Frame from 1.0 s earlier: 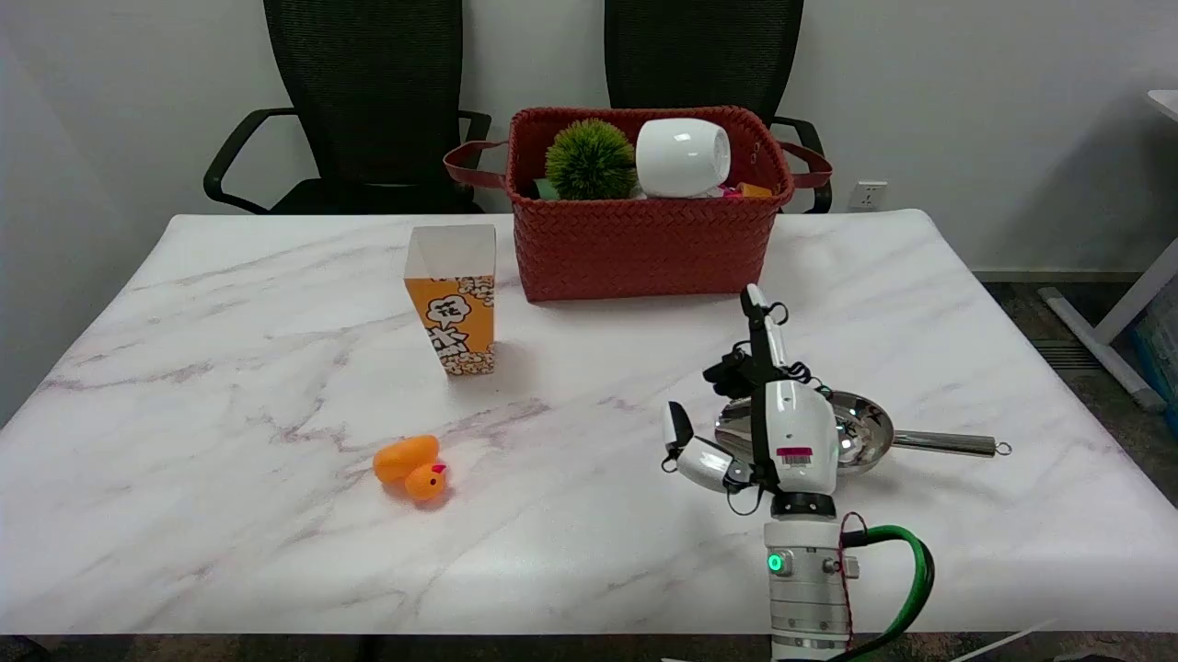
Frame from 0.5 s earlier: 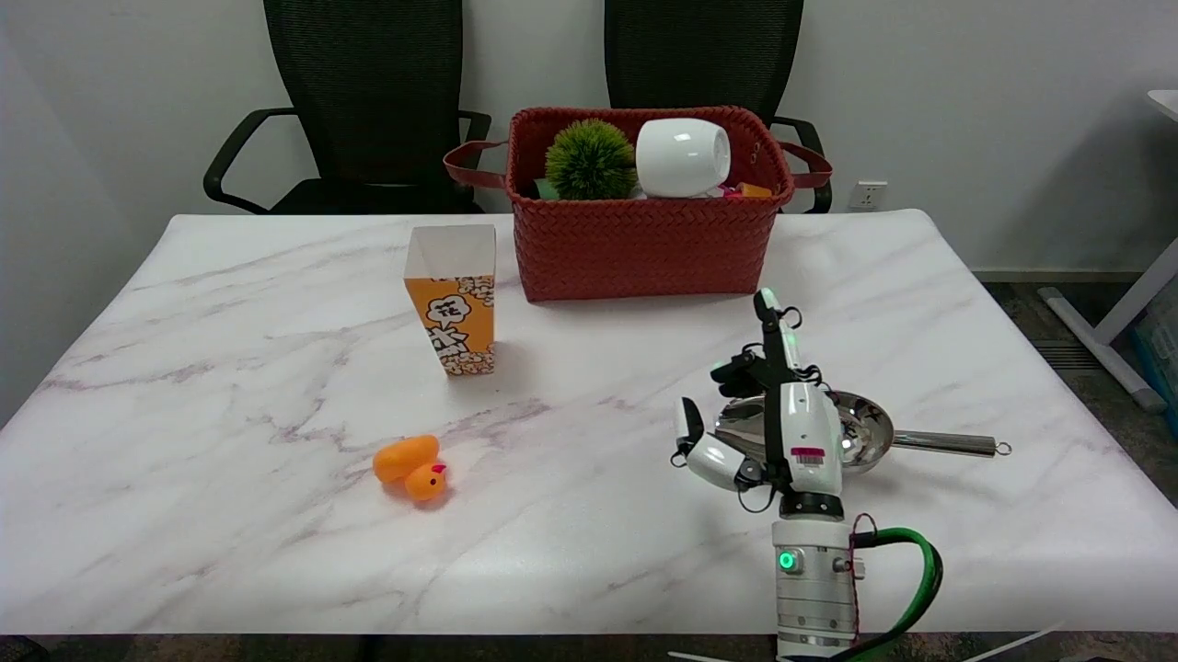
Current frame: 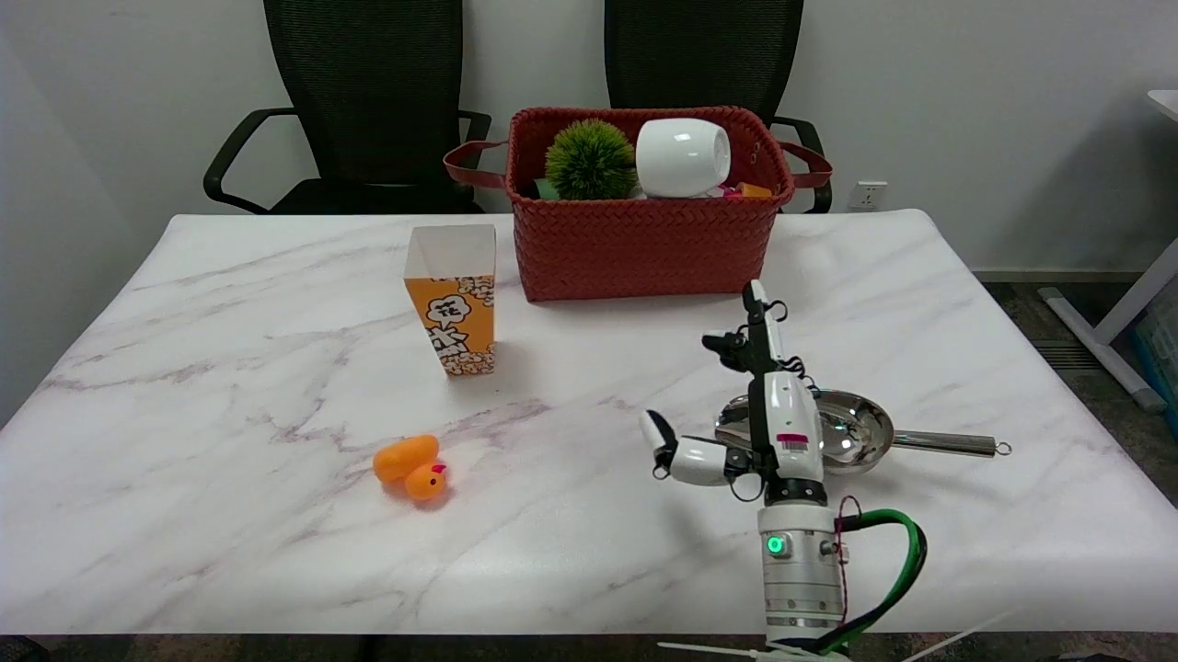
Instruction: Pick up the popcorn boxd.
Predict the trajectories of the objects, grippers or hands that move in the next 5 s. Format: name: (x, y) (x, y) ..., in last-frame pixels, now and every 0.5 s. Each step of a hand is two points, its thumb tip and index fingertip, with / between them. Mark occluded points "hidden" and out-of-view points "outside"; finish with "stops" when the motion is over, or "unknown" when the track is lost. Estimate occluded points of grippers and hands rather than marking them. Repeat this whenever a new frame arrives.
white five-fingered robot hand: (648, 414)/(753, 283) (595, 491)/(723, 292) (564, 453)/(685, 284) (535, 422)/(653, 271) (515, 401)/(624, 266) (497, 386)/(603, 260) (481, 372)/(584, 250) (464, 359)/(563, 243) (449, 346)/(545, 241) (431, 340)/(521, 239) (413, 340)/(499, 245)

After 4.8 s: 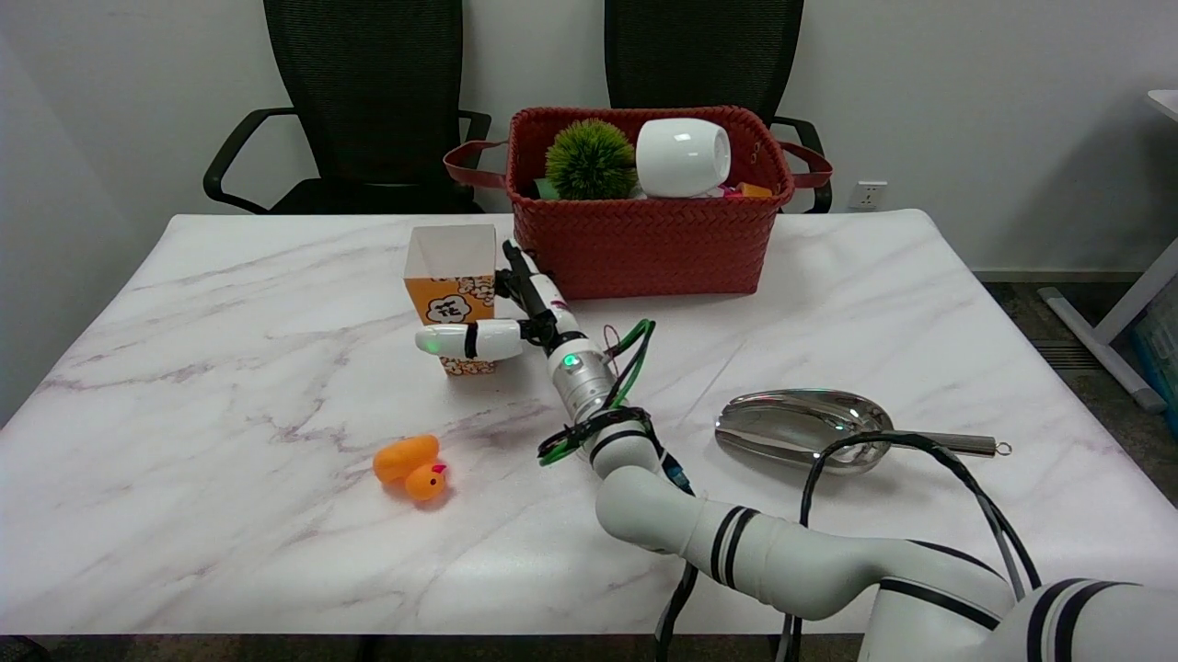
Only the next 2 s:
white five-fingered robot hand: (418, 338)/(506, 243) (407, 342)/(488, 248) (410, 337)/(479, 257) (413, 332)/(469, 267) (416, 327)/(460, 276)

